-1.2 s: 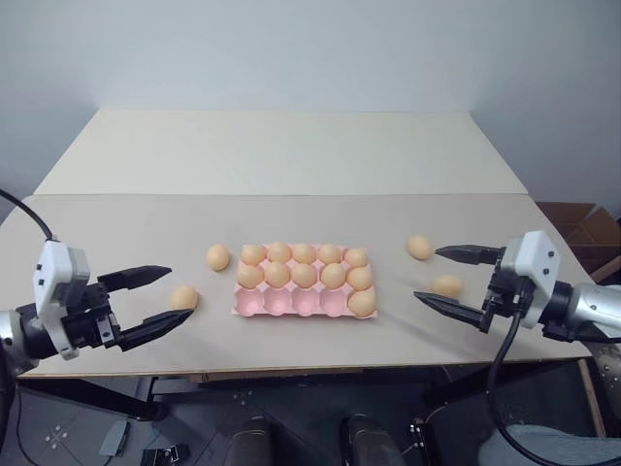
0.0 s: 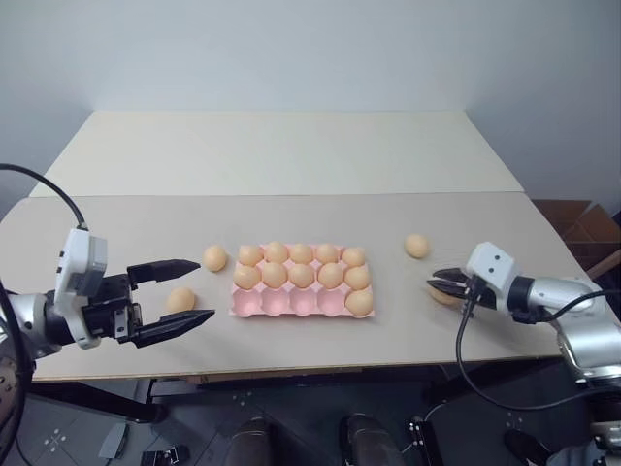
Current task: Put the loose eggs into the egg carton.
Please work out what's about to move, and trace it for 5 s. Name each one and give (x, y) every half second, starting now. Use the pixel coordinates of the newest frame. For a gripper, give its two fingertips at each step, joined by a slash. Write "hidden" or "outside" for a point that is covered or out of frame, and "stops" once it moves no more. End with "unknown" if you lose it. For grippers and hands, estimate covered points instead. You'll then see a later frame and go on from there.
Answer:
brown egg: (445, 293) (442, 288) (435, 281) (373, 275) (331, 300) stops
brown egg: (416, 246) (416, 246) (416, 246) (416, 246) (416, 246) (416, 245) (414, 240) (368, 246) (303, 284) (301, 298) (301, 299)
left gripper: (201, 265)/(215, 312) (199, 265)/(213, 312) (196, 266)/(211, 312) (194, 266)/(211, 313) (194, 267)/(210, 314) (193, 266)/(210, 314) (194, 263)/(211, 311) (188, 262)/(206, 310) (181, 262)/(200, 309) (171, 268)/(192, 310) (153, 280)/(178, 312)
right gripper: (432, 274)/(426, 282) (433, 270)/(424, 282) (433, 273)/(422, 289) (377, 262)/(363, 286) (364, 258)/(348, 289) (407, 231)/(385, 258) (411, 227)/(394, 240) (363, 233)/(347, 245) (294, 262)/(277, 287) (318, 261)/(297, 300) (379, 259)/(362, 301)

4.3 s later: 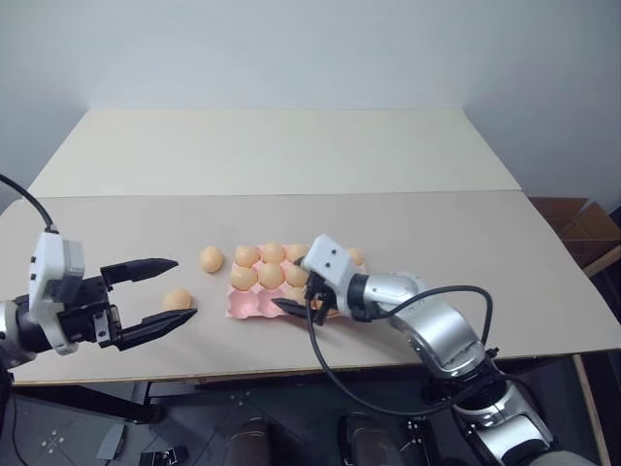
brown egg: (180, 302) (180, 302) (180, 302) (176, 300) (238, 277) (271, 295) stops
brown egg: (214, 258) (214, 258) (214, 258) (214, 258) (214, 258) (214, 258) (214, 258) (214, 258) (214, 258) (210, 255) (212, 271)
left gripper: (179, 263)/(197, 310) (161, 275)/(183, 312) (143, 287)/(170, 314) (170, 288)/(197, 300) (241, 262)/(258, 286) (280, 274)/(297, 308) (192, 249)/(214, 287) (141, 270)/(169, 304) (187, 240)/(221, 251) (200, 249)/(225, 255) (207, 259)/(228, 276)
right gripper: (293, 262)/(271, 300) (355, 260)/(336, 300) (416, 258)/(402, 301) (414, 252)/(399, 296) (412, 249)/(395, 293) (410, 249)/(392, 293) (412, 244)/(393, 287) (409, 243)/(392, 285) (409, 239)/(391, 282) stops

